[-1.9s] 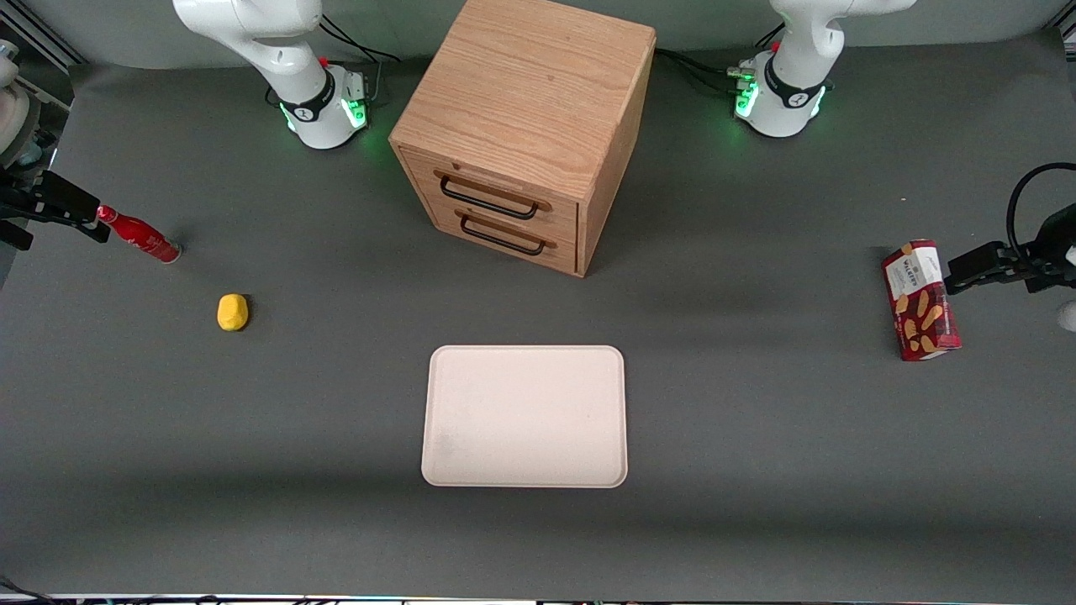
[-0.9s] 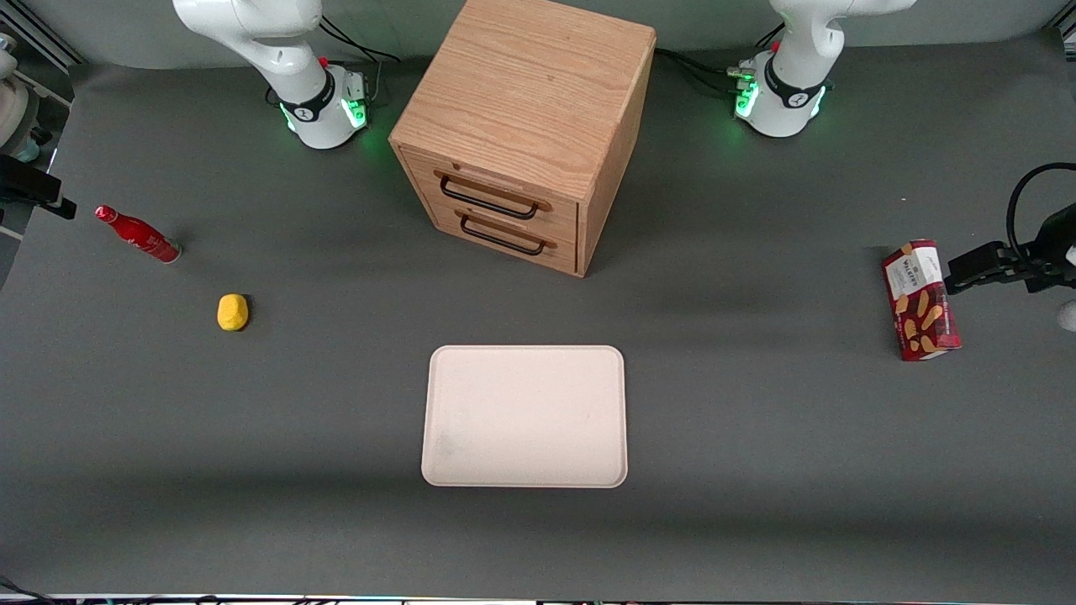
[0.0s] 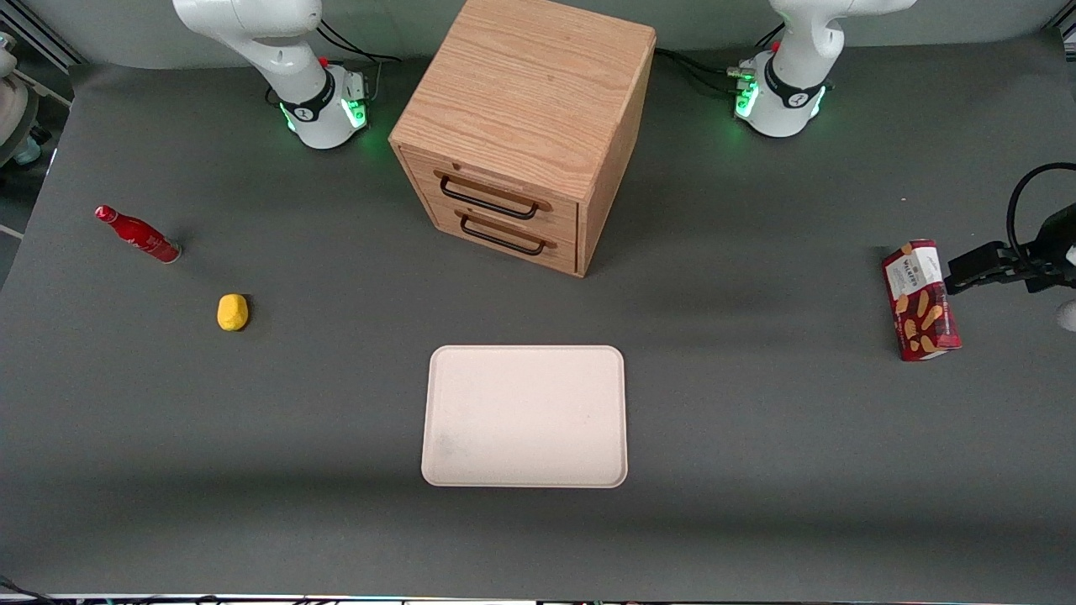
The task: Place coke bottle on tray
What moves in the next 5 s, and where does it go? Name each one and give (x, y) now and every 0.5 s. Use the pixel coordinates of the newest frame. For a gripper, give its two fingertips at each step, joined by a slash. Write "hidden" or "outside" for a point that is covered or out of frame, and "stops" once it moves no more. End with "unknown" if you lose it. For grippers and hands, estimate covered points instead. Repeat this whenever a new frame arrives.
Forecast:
gripper: outside outside outside/(5, 132) outside/(53, 175) (44, 207)/(94, 200) (73, 219)/(120, 211) (83, 218)/(128, 209) (86, 219)/(131, 211) (102, 222)/(127, 217) (108, 222)/(123, 219) (98, 227)/(114, 223)

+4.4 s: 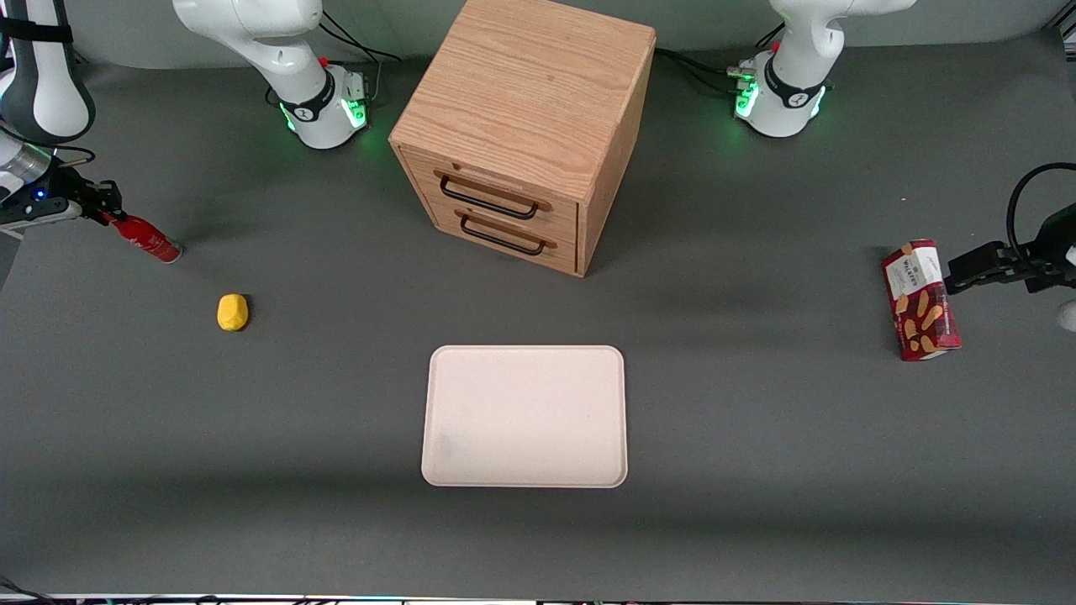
red coke bottle: (143, 237) (143, 242) (95, 234) (33, 207) (1, 197) (57, 224) (184, 274) (307, 295) (393, 324) (418, 367) (440, 397)
gripper: (108, 222)/(123, 219) (105, 227)/(120, 224) (49, 220)/(66, 216) outside outside outside/(4, 192) (126, 252)/(149, 246) (271, 284)/(292, 283) (370, 295)/(391, 297) (390, 348)/(409, 351) (413, 386)/(431, 388)

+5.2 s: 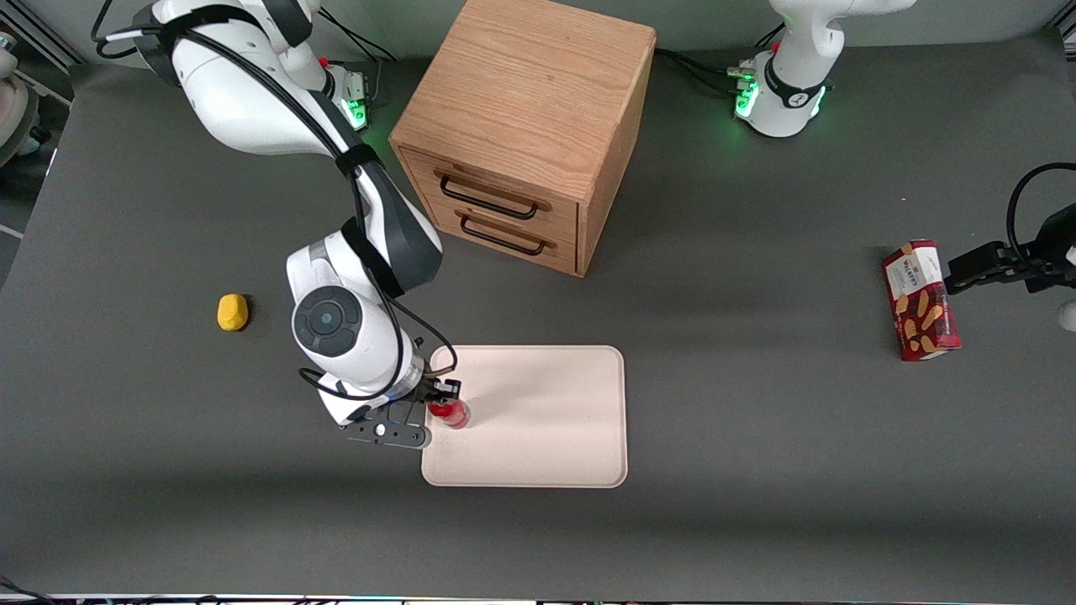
gripper: (423, 396)/(440, 398) (427, 397)/(444, 400) (413, 394)/(455, 400) (389, 373)/(443, 380) (324, 287)/(388, 295) (205, 246)/(271, 255) (114, 228)/(180, 229) (114, 238)/(178, 237) (87, 254)/(152, 251) (75, 260)/(141, 257) (77, 258)/(144, 255)

